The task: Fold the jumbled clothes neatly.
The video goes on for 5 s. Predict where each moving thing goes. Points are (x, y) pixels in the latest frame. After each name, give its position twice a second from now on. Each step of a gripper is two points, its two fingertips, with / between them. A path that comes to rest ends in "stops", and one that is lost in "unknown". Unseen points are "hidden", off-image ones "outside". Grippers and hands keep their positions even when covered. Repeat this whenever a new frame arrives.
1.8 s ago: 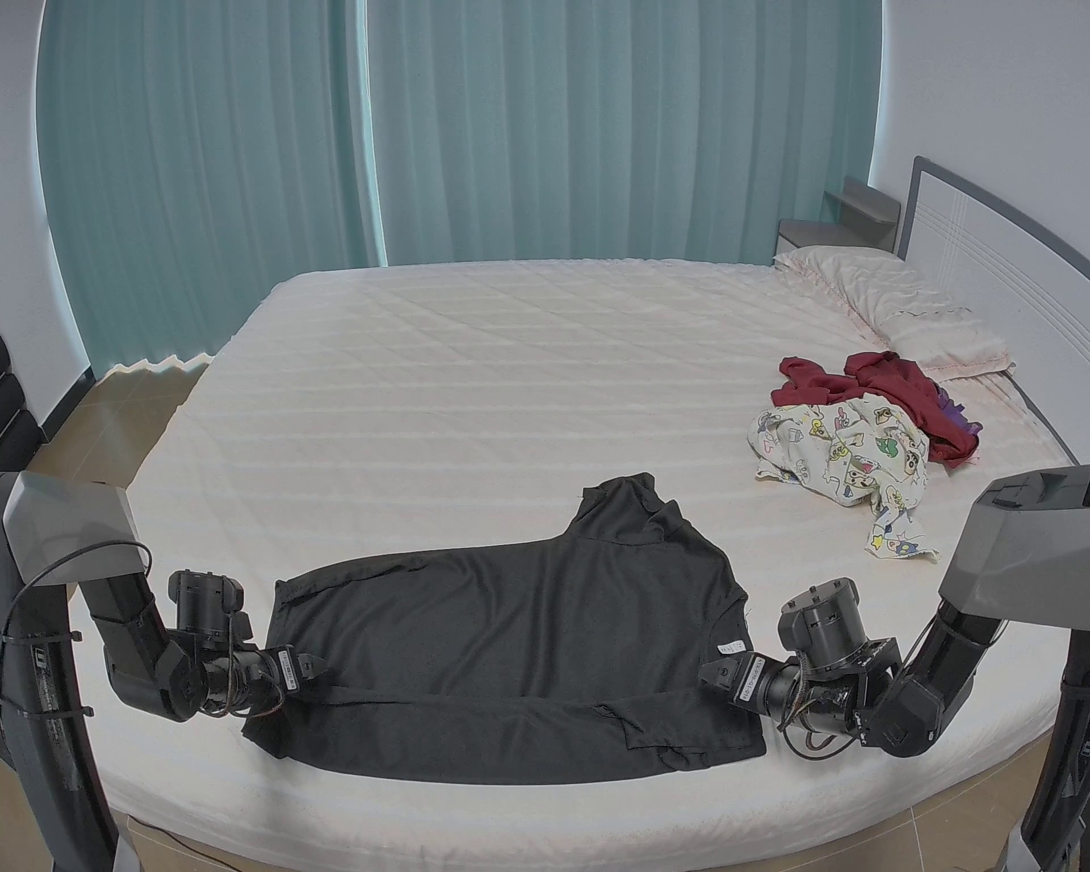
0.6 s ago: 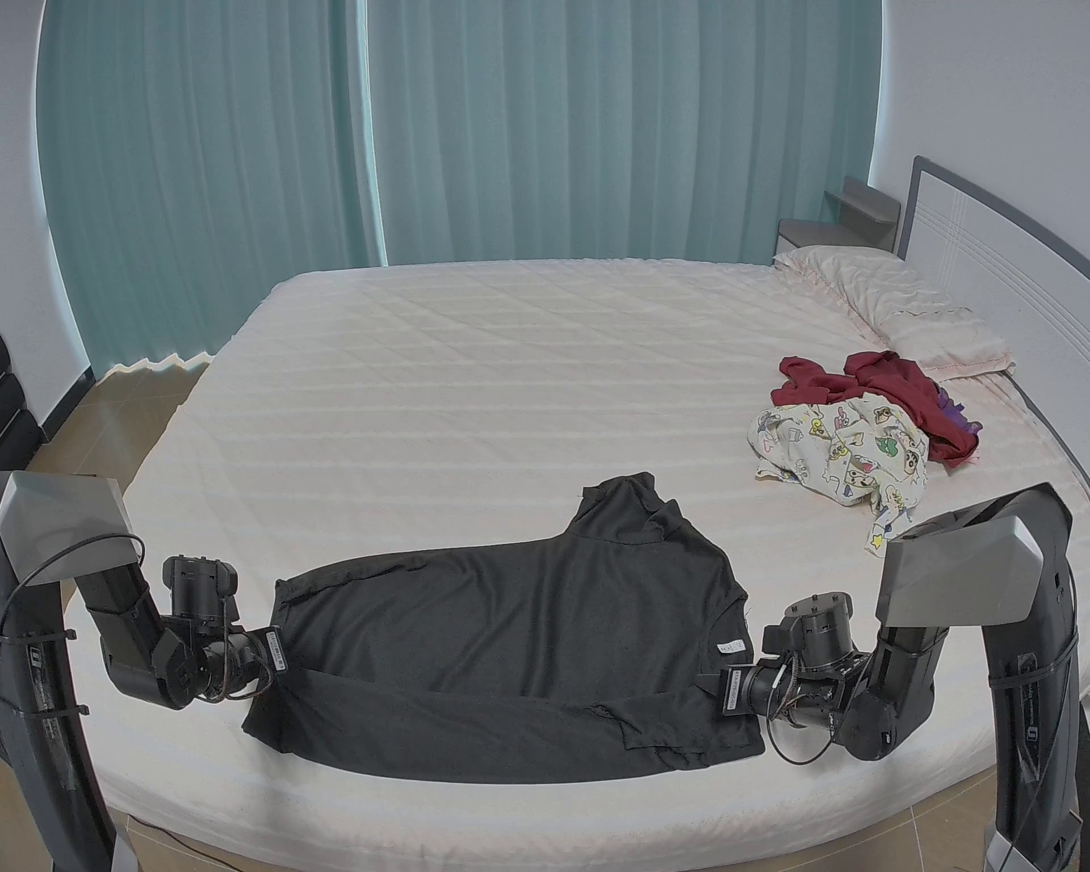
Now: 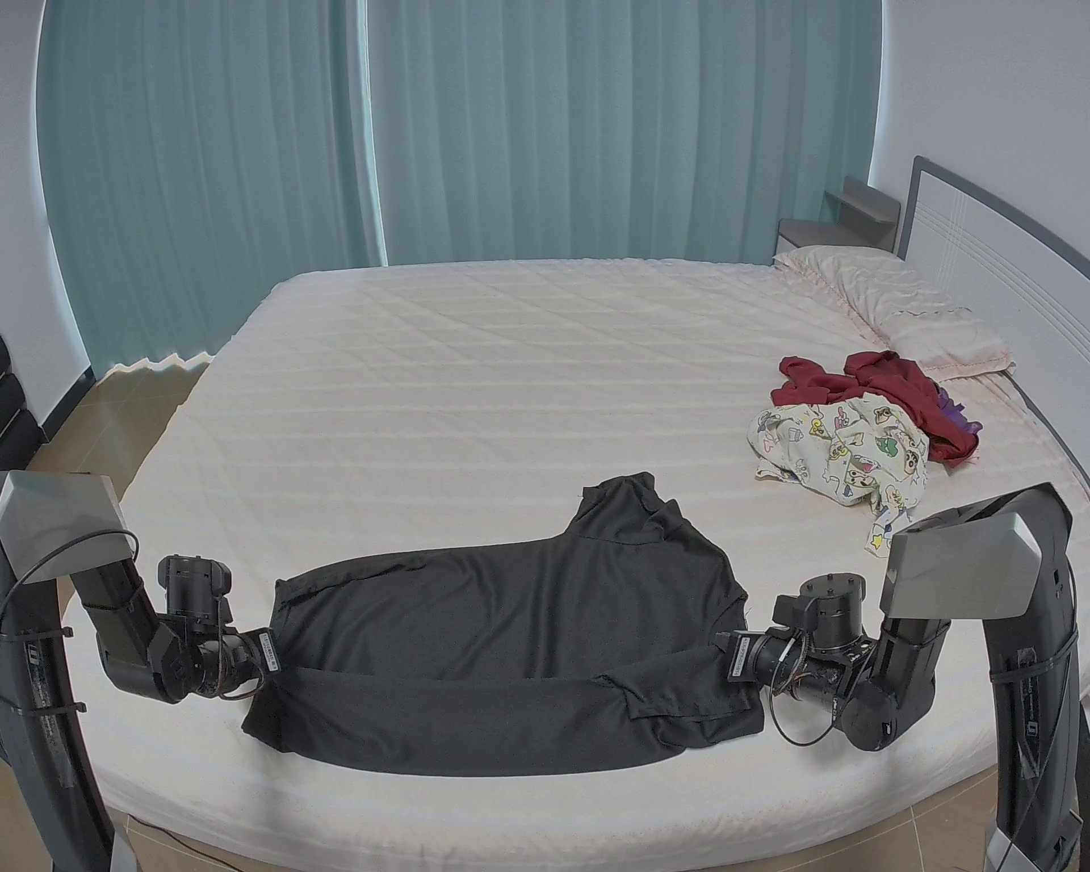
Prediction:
black T-shirt: (525, 645) (525, 644) (525, 644) (525, 645) (526, 657) (528, 677) (537, 686) stops
robot's left gripper: (262, 656)/(266, 655) (268, 659)/(272, 658) (241, 670)/(301, 654) (204, 659)/(263, 635) (190, 661)/(249, 634) (194, 666)/(251, 635) (200, 649)/(255, 616) (269, 630)/(320, 592) (286, 639)/(340, 603) (283, 644)/(339, 610) (294, 617)/(298, 614)
robot's right gripper: (720, 636)/(723, 636) (715, 637)/(719, 637) (689, 632)/(750, 636) (726, 609)/(785, 618) (735, 608)/(795, 618) (732, 609)/(792, 619) (729, 610)/(790, 620) (727, 614)/(788, 623) stops

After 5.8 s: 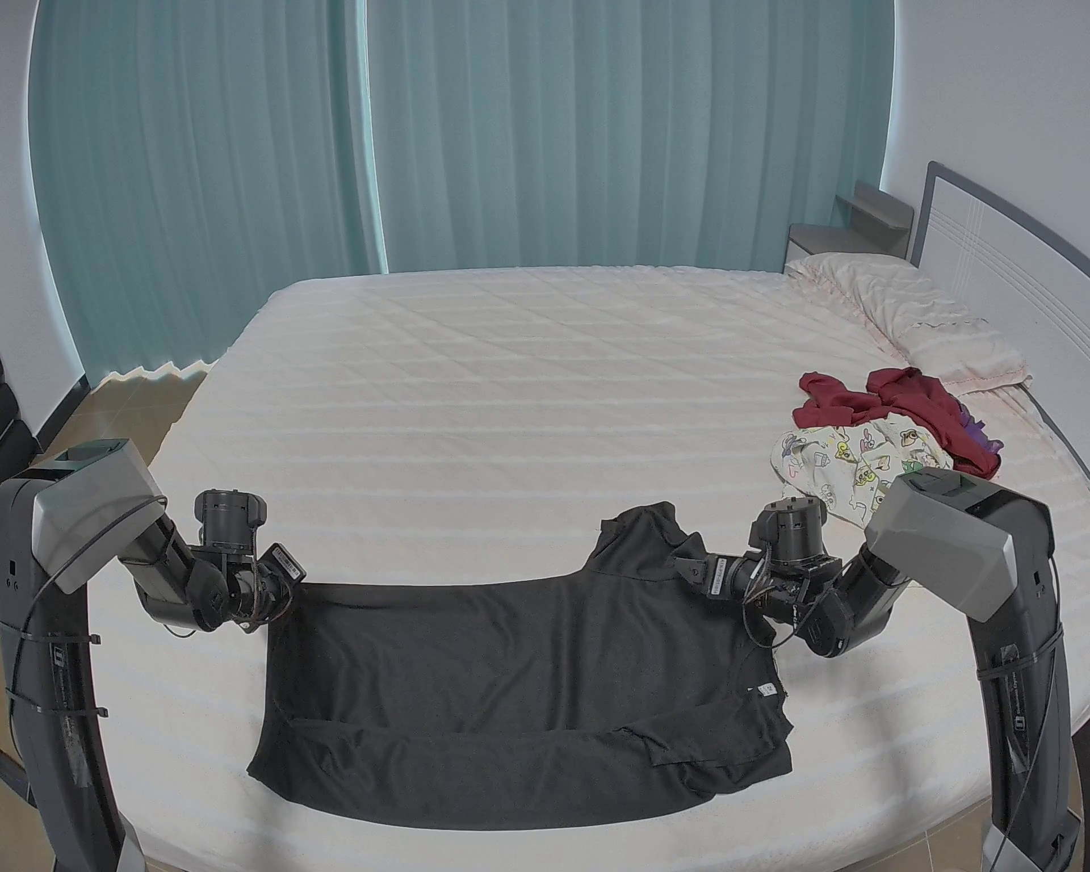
black T-shirt: (540, 686) (540, 685) (540, 684) (539, 684) (538, 686) (536, 691) (534, 708) (532, 724) stops
robot's left gripper: (283, 588)/(286, 584) (281, 593)/(284, 589) (280, 591)/(283, 587) (273, 588)/(276, 584) (270, 591)/(273, 587) (263, 587)/(266, 584) (258, 614)/(262, 612) (257, 665)/(261, 663) (238, 714)/(282, 701) (223, 703)/(272, 659) (228, 694)/(270, 641)
robot's right gripper: (682, 561)/(742, 568) (672, 555)/(731, 557) (705, 553)/(709, 553) (720, 534)/(724, 535) (727, 539)/(731, 540) (736, 545)/(740, 546) (746, 578)/(750, 579) (757, 648)/(761, 647) (730, 678)/(782, 675) (731, 644)/(792, 650) (706, 651)/(755, 655)

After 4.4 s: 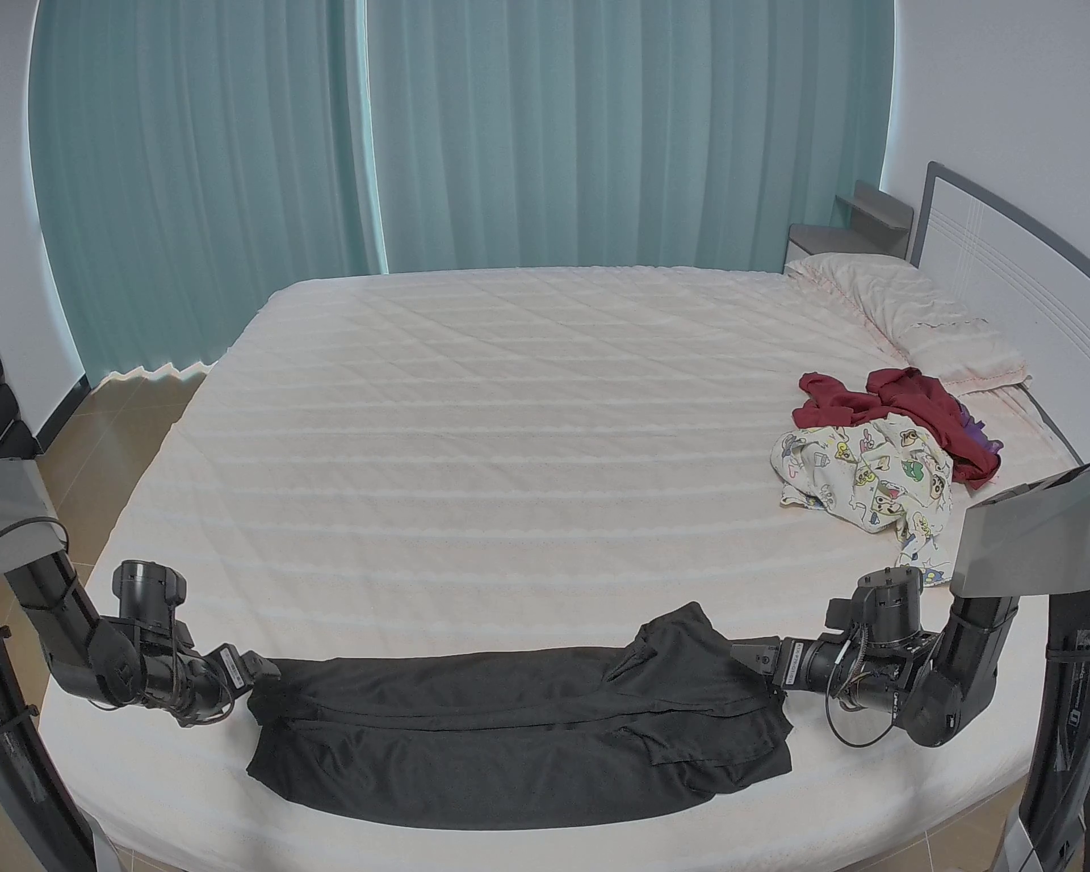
robot's left gripper: (221, 710)/(277, 676) (227, 692)/(269, 639) (229, 699)/(271, 646) (231, 707)/(274, 655) (232, 709)/(275, 657) (233, 707)/(275, 657) (235, 715)/(277, 664) stops
robot's right gripper: (736, 648)/(796, 653) (703, 649)/(764, 655) (742, 673)/(746, 673) (768, 701)/(772, 701) (718, 647)/(781, 652) (637, 662)/(704, 672) (609, 669)/(676, 677) (577, 603)/(641, 621) (574, 604)/(642, 621) (632, 613)/(698, 625) (692, 635)/(755, 647)

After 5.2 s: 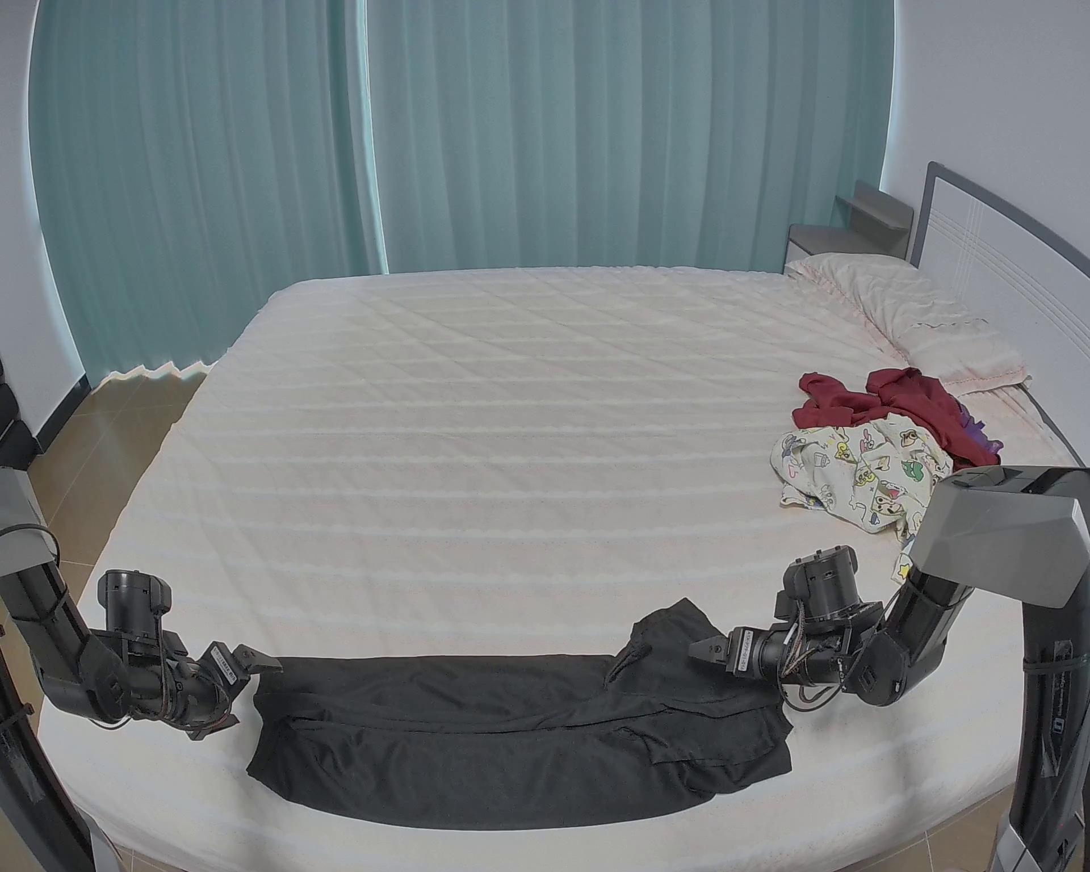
robot's left gripper: (236, 718)/(278, 668) (236, 719)/(278, 669) (237, 720)/(279, 671) (236, 712)/(279, 662) (230, 710)/(286, 676) (265, 698)/(281, 689) (265, 680)/(269, 678) (261, 665)/(264, 663) stops
robot's right gripper: (693, 647)/(756, 657) (745, 676)/(748, 677) (760, 701)/(764, 702) (737, 714)/(794, 717) (755, 684)/(814, 706) (759, 704)/(817, 730) (731, 690)/(788, 719) (728, 697)/(789, 721) (756, 708)/(760, 709) (762, 710)/(775, 714) (730, 684)/(781, 701)

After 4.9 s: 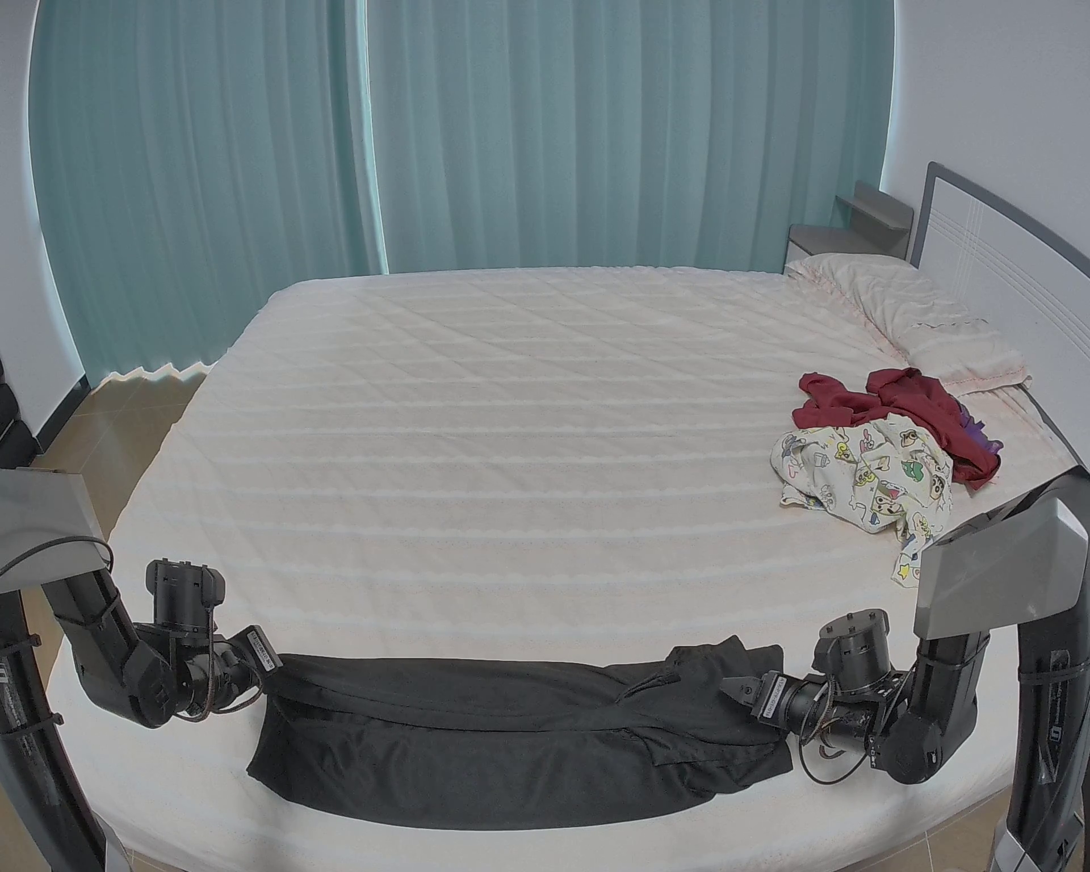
black T-shirt: (526, 736) (526, 734) (525, 729) (519, 703) (521, 703) (524, 725) (525, 734) stops
robot's left gripper: (261, 664)/(264, 662) (260, 663)/(264, 661) (256, 629)/(260, 627) (246, 569)/(249, 566) (239, 591)/(242, 588) (238, 631)/(241, 629) (230, 684)/(253, 676) (202, 669)/(260, 639) (242, 653)/(293, 629) (247, 659)/(299, 639) (270, 660)/(307, 647)
robot's right gripper: (727, 681)/(787, 701) (763, 683)/(766, 684) (769, 647)/(772, 649) (770, 601)/(774, 602) (774, 591)/(777, 593) (783, 643)/(787, 644) (765, 699)/(801, 705) (770, 665)/(828, 681) (751, 656)/(805, 672) (752, 673)/(805, 688) (744, 666)/(796, 681)

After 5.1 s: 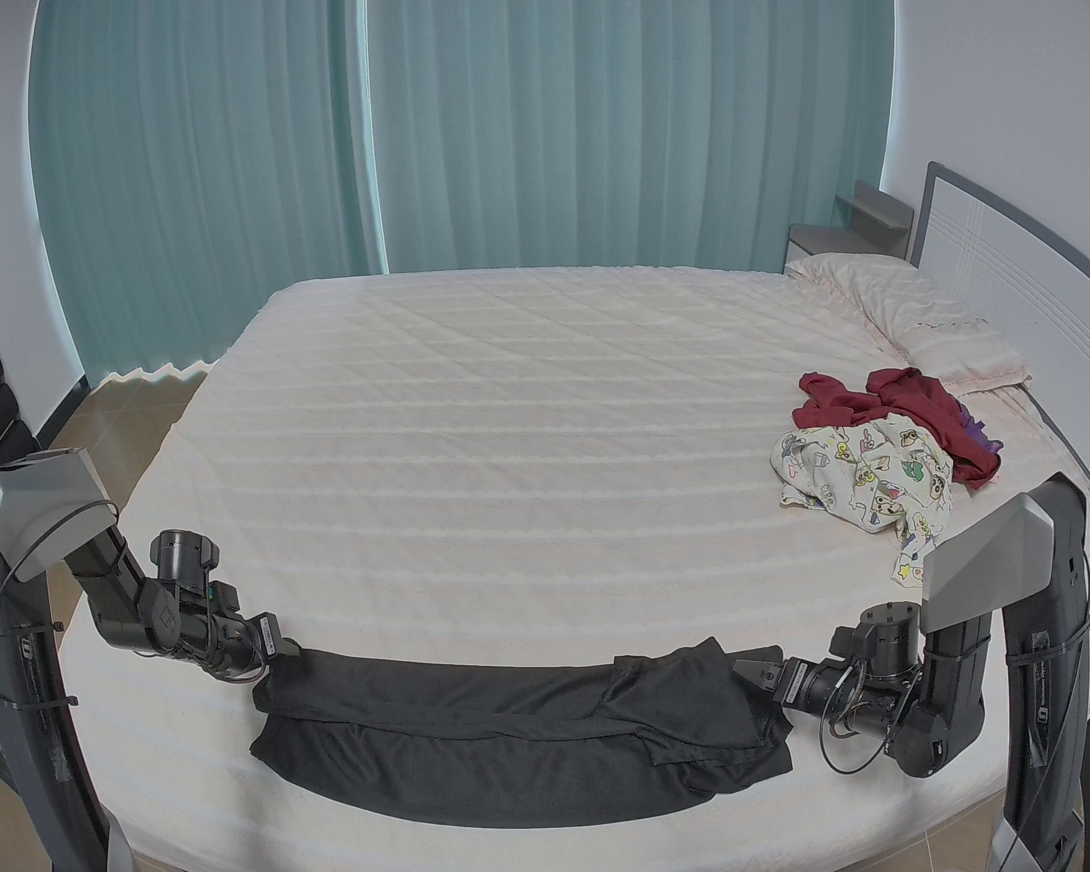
robot's left gripper: (282, 658)/(297, 652) (290, 644)/(292, 642) (290, 638)/(292, 636) (282, 625)/(285, 622) (283, 629)/(286, 627) (259, 650)/(308, 615) (257, 631)/(293, 583) (255, 628)/(290, 580) (255, 630)/(291, 582) (256, 631)/(292, 583) (252, 646)/(296, 612)
robot's right gripper: (740, 663)/(792, 678) (750, 663)/(775, 671) (772, 660)/(774, 661) (777, 642)/(780, 643) (783, 640)/(785, 642) (769, 613)/(814, 641) (722, 629)/(773, 649) (699, 671)/(753, 684) (741, 688)/(743, 689) (755, 692)/(758, 692) (739, 666)/(794, 681)

